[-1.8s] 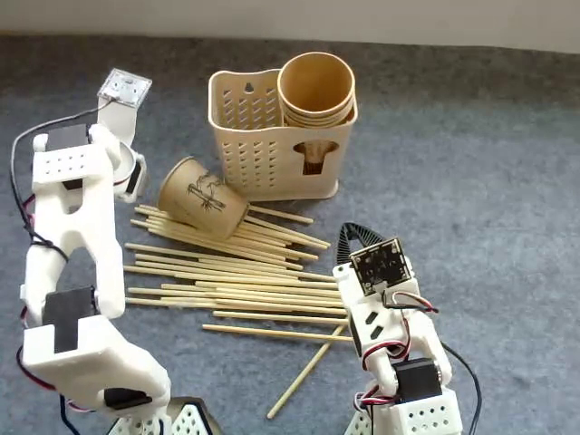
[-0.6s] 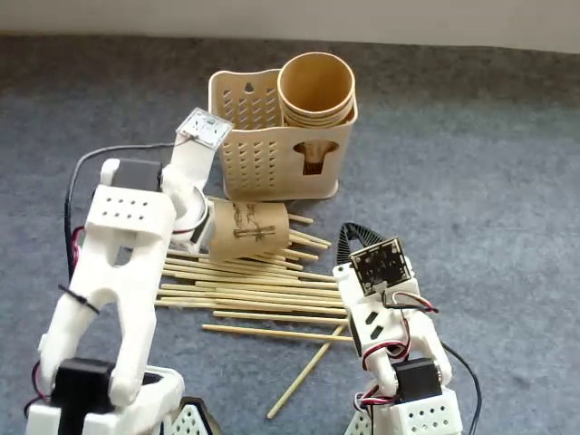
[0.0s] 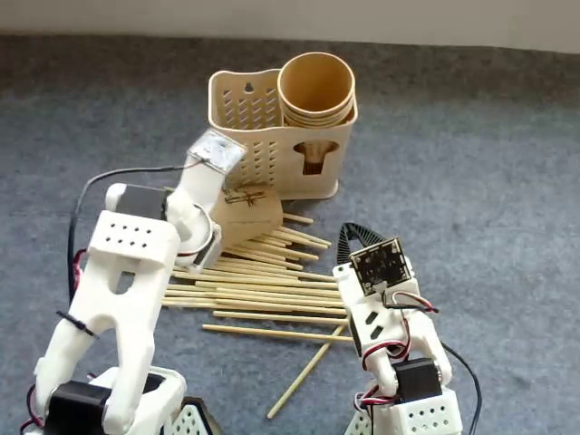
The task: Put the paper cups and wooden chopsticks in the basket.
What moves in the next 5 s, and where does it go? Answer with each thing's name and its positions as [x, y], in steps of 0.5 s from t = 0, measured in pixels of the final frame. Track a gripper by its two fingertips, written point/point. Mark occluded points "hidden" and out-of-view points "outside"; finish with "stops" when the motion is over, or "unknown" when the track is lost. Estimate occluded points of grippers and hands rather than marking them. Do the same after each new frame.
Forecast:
paper cup with bamboo print: [242, 216] [242, 216] [244, 214] [227, 212] [207, 223] [193, 240] [179, 257] [177, 241] [175, 227] [161, 192] [140, 143]
left gripper: [188, 245]/[210, 254] [198, 237]/[217, 250] [203, 229]/[224, 244] [199, 229]/[219, 243] [188, 239]/[208, 252] [177, 252]/[195, 264] [166, 265]/[181, 275] [168, 252]/[179, 260] [171, 240]/[180, 247] [163, 209]/[171, 215] [146, 165]/[155, 169]

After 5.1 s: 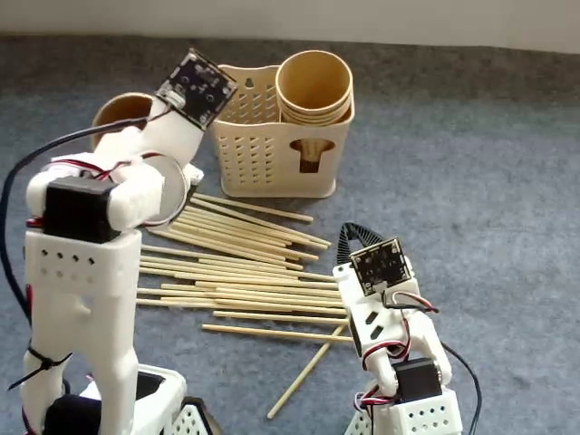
paper cup with bamboo print: [136, 133] [194, 89] [270, 43] [278, 66] [293, 66] [304, 76] [314, 90] stops
left gripper: [143, 156]/[151, 160] [197, 118]/[205, 123] [265, 80]/[274, 85] [275, 95]/[284, 100] [280, 89]/[290, 94] [286, 85]/[299, 92] [293, 83]/[310, 92] [287, 90]/[304, 99] [205, 143]/[223, 149] [145, 191]/[164, 191] [130, 222]/[149, 222]
right gripper: [343, 226]/[350, 224] [343, 226]/[350, 224] [343, 226]/[350, 224] [343, 226]/[350, 224] [343, 226]/[350, 224] [343, 226]/[350, 224] [343, 226]/[350, 224] [343, 226]/[350, 224] [344, 226]/[350, 224] [344, 249]/[350, 246] [327, 272]/[333, 268]

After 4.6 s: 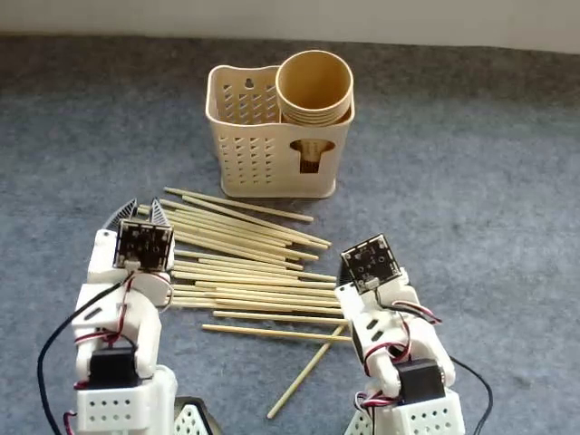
wooden chopstick: [283, 334] [283, 334] [283, 334] [283, 334] [283, 334] [283, 334] [284, 336] [280, 308] [274, 273] [276, 212] [290, 115]
left gripper: [136, 199]/[155, 198] [128, 228]/[148, 227] [108, 249]/[128, 248] [85, 256]/[106, 254] stops
right gripper: [343, 256]/[350, 254] [323, 276]/[329, 272] [293, 303]/[301, 295] [264, 330]/[273, 316] [256, 338]/[264, 322] [254, 338]/[260, 325] [253, 336]/[256, 329] [255, 304]/[259, 298] [258, 264]/[264, 259] [266, 202]/[275, 198] [282, 105]/[295, 103]

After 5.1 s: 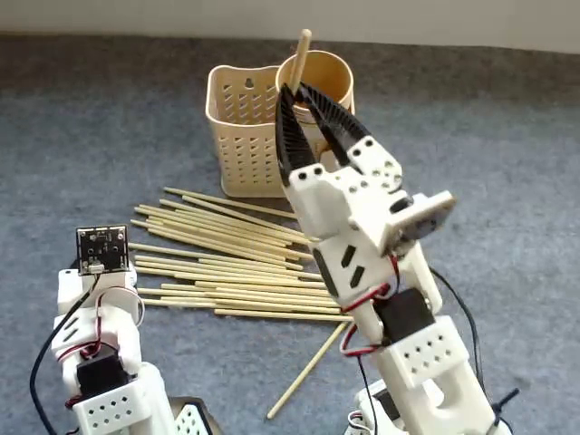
wooden chopstick: [293, 95] [255, 41] [241, 57] [235, 88] [232, 107] stops
wooden chopstick: [297, 308] [297, 308] [297, 308] [297, 308] [297, 308] [297, 308] [297, 308] [296, 309] [295, 308] [295, 313] [290, 321]
wooden chopstick: [294, 318] [294, 318] [294, 318] [294, 318] [294, 318] [294, 318] [294, 318] [294, 318] [294, 317] [297, 322] [299, 335]
wooden chopstick: [203, 304] [203, 304] [203, 304] [203, 304] [203, 304] [203, 304] [204, 306] [204, 307] [205, 306] [208, 303] [214, 298]
right gripper: [285, 86]/[299, 84] [249, 20]/[263, 19] [234, 31]/[246, 31] [224, 69]/[244, 57] [224, 138]/[248, 120] [237, 251]/[258, 237] [242, 277]/[259, 262] [246, 303]/[260, 287] [248, 318]/[260, 301] [249, 317]/[257, 304] [252, 307]/[257, 300]

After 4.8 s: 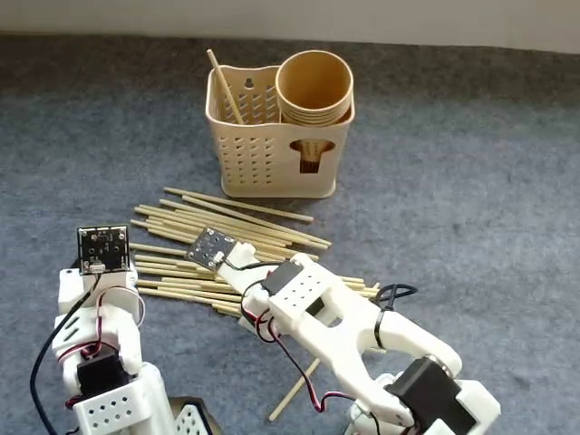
wooden chopstick: [294, 323] [288, 314] [287, 299] [281, 274] [271, 231] [260, 162] [243, 88] [231, 72] [229, 94] [227, 115] [228, 111]
right gripper: [250, 319]/[255, 310] [256, 294]/[262, 288] [263, 280]/[270, 274] [263, 258]/[272, 252] [257, 216]/[269, 210] [250, 146]/[262, 139] [229, 61]/[241, 57] [218, 43]/[231, 38] [230, 81]/[247, 72] [243, 120]/[263, 105] [249, 227]/[265, 212]

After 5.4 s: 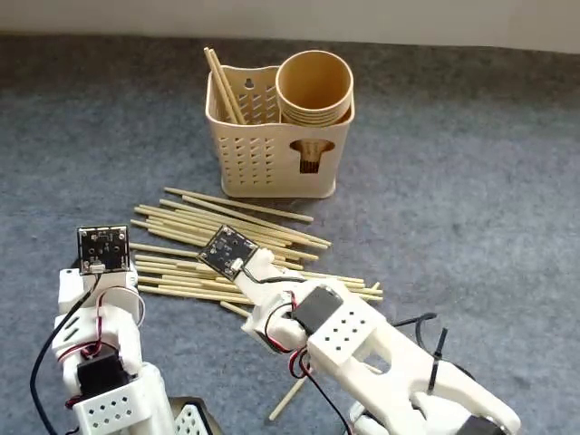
wooden chopstick: [299, 337] [299, 337] [295, 343] [289, 321] [281, 292] [274, 263] [261, 178] [245, 118] [229, 63] [230, 69] [232, 101]
wooden chopstick: [215, 297] [215, 297] [215, 294] [215, 297] [215, 302] [215, 307] [217, 327] stops
right gripper: [254, 313]/[266, 298] [251, 322]/[263, 306] [249, 318]/[256, 309] [253, 297]/[259, 291] [257, 273]/[265, 268] [261, 249]/[270, 245] [252, 167]/[264, 163] [238, 103]/[252, 100] [223, 44]/[238, 42] [227, 36]/[243, 32] [233, 48]/[253, 39]

